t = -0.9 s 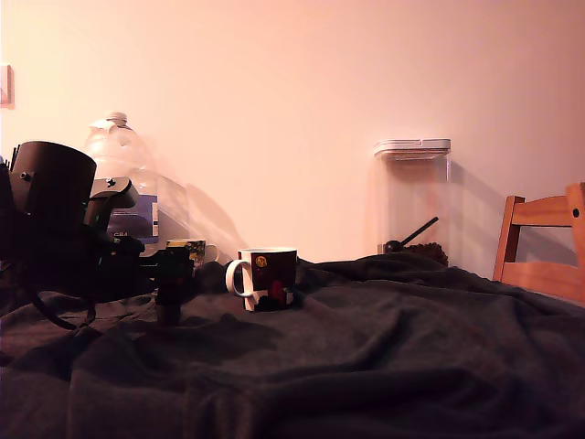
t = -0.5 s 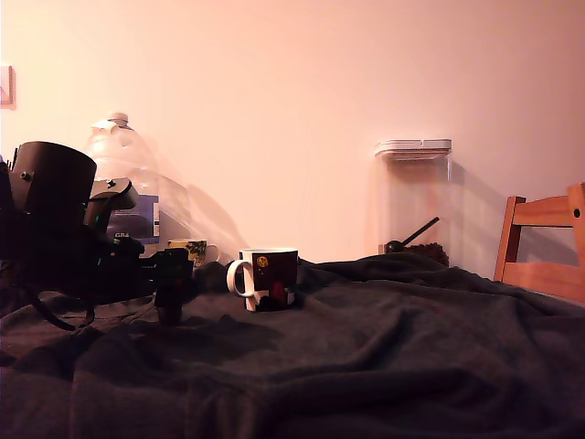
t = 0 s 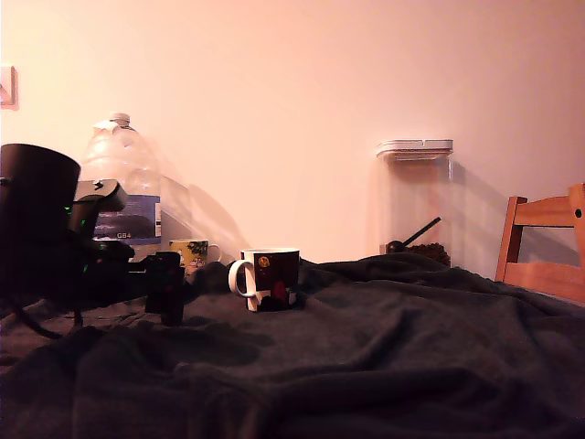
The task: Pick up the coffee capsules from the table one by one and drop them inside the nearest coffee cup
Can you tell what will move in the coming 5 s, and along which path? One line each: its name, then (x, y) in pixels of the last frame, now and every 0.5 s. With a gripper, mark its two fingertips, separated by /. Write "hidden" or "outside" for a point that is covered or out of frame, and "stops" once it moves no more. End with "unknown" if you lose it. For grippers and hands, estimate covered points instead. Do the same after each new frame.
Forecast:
dark coffee capsule: (170, 311) (170, 311) (170, 311) (170, 311) (170, 311) (180, 287) (205, 249) (244, 216) (252, 199) (261, 225) (259, 231)
gripper: (153, 292)/(191, 292) (154, 294)/(192, 295) (157, 312)/(194, 313) (162, 312)/(193, 314) (171, 314)/(186, 314) (186, 299)/(200, 299) (200, 254)/(214, 254) (241, 223)/(254, 222) (248, 205)/(261, 205) (257, 230)/(269, 230) (255, 240)/(267, 240)

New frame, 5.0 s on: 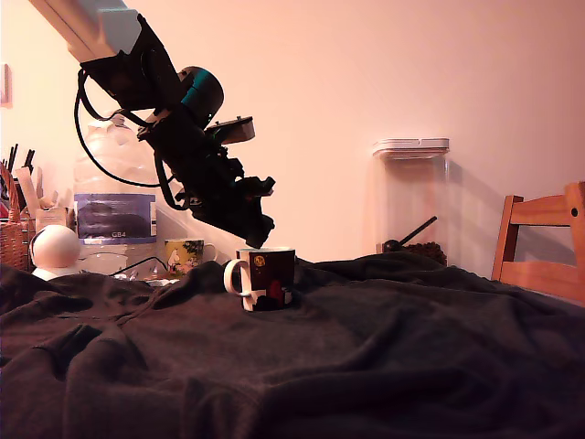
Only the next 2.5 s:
gripper: (255, 240)/(267, 240) (245, 242)/(263, 244) (244, 234)/(269, 237) (266, 221)/(269, 221) (234, 175)/(234, 175) (203, 136)/(203, 136)

